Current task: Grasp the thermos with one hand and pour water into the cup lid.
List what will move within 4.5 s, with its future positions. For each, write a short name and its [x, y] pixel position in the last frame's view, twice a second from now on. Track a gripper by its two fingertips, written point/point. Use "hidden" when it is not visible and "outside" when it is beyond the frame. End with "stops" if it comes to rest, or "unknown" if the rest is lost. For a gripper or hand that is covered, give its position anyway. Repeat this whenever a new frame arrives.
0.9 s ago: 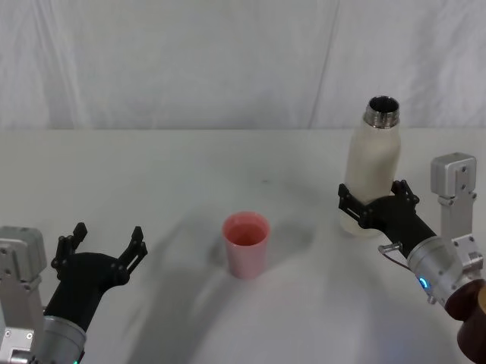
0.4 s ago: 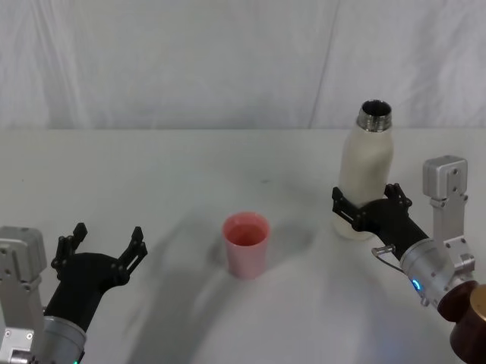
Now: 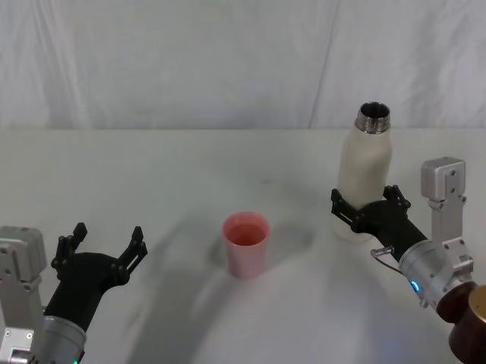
robot's right gripper: [334, 188]/[374, 179] [334, 189]/[374, 180] [334, 189]/[375, 180] [334, 189]/[375, 180] [333, 190]/[374, 180] [330, 197]/[371, 185] [335, 203]/[376, 191] [350, 204]/[394, 193] [343, 211]/[391, 196] [334, 219]/[382, 204]

